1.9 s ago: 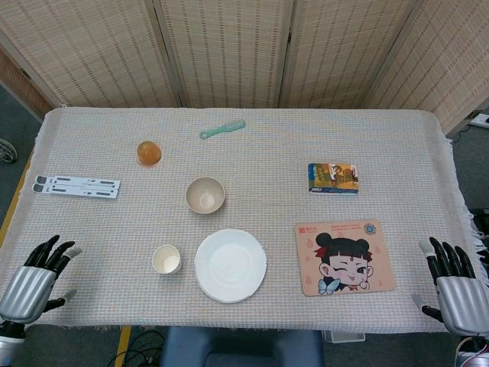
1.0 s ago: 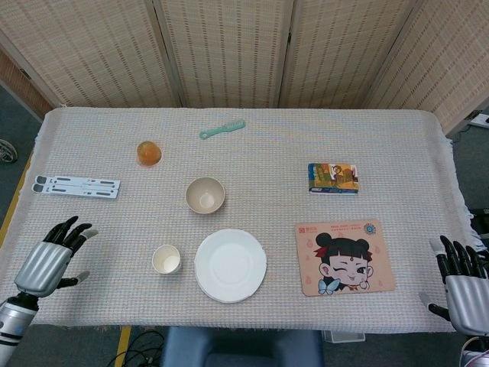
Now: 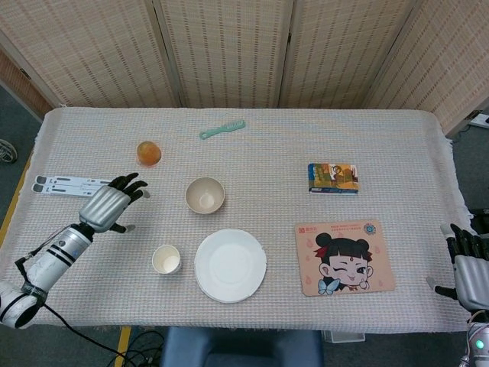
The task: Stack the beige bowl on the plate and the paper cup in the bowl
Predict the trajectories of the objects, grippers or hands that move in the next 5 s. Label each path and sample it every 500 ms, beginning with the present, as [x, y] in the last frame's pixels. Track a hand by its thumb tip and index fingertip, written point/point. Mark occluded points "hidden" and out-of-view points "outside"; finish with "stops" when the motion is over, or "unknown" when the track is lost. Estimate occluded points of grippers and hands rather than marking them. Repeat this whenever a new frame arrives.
beige bowl: [206, 196] [206, 196] [206, 196] [206, 196] [207, 195] [207, 195] [207, 196] [205, 196] [203, 195] [201, 205] [201, 219]
left robot hand: [134, 226]/[149, 196] [163, 223]/[176, 198] [178, 219]/[190, 196] [187, 219]/[198, 200] [193, 215]/[202, 201] [196, 215]/[204, 203] [195, 216]/[202, 206] [194, 216]/[201, 206] [193, 214]/[199, 205] [191, 225]/[197, 216] [191, 241]/[199, 231]
right robot hand: [427, 278]/[442, 226] [430, 274]/[446, 222] [436, 273]/[453, 222] [439, 272]/[458, 221] [442, 272]/[460, 220] [444, 271]/[462, 220] [444, 270]/[463, 219] [443, 270]/[462, 219] [440, 270]/[459, 219] [434, 273]/[451, 221] [430, 277]/[444, 224]

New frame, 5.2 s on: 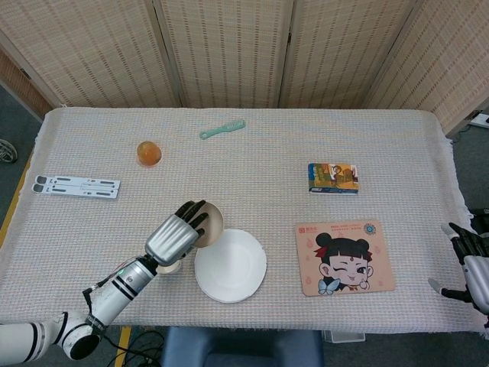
beige bowl: [202, 225] [215, 244] [219, 252] [220, 259] [219, 263] [224, 263] [227, 262] [231, 261] stops
left robot hand: [192, 248]/[199, 236] [205, 265]/[214, 254] [210, 273]/[218, 262] [211, 280]/[219, 268] [210, 283]/[218, 272] [215, 284]/[223, 273] [218, 283]/[227, 271] [214, 284]/[228, 267] [195, 279]/[211, 253] [169, 272]/[187, 232] [165, 268]/[182, 232]
right robot hand: [429, 279]/[442, 226] [431, 283]/[445, 227] [434, 285]/[447, 228] [434, 288]/[448, 230] [434, 288]/[448, 231] [435, 287]/[449, 231] [436, 287]/[450, 230] [435, 287]/[450, 230] [434, 286]/[449, 229] stops

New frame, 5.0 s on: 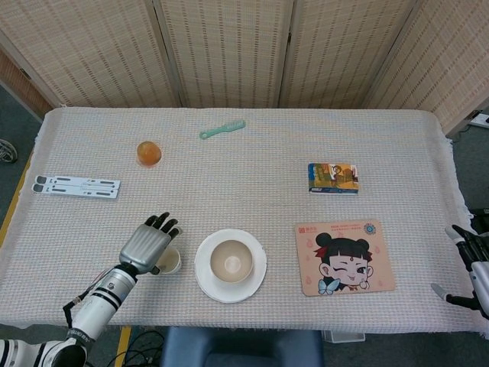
white paper cup: [167, 260] [167, 260] [167, 261] [169, 262] [174, 260] [182, 249] [197, 255] [210, 251] [218, 253] [224, 258] [228, 259]
left robot hand: [165, 268]/[182, 232] [157, 272]/[172, 238] [157, 275]/[172, 242] [161, 277]/[176, 246] [166, 274]/[181, 244] [175, 264]/[189, 233] [189, 269]/[204, 238] [202, 265]/[217, 234] [210, 268]/[226, 237] [216, 273]/[231, 242] [221, 274]/[235, 243]

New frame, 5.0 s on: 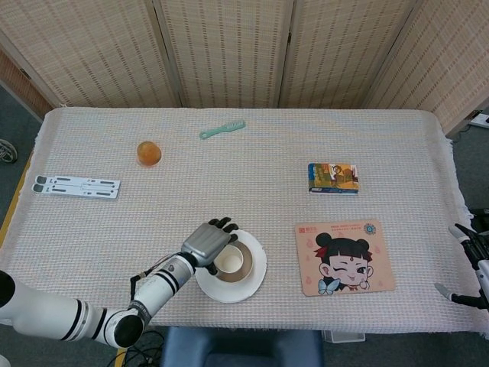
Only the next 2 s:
left robot hand: [221, 274]/[235, 243] [221, 273]/[235, 243] [220, 274]/[238, 242] [216, 271]/[237, 233] [206, 263]/[228, 221]

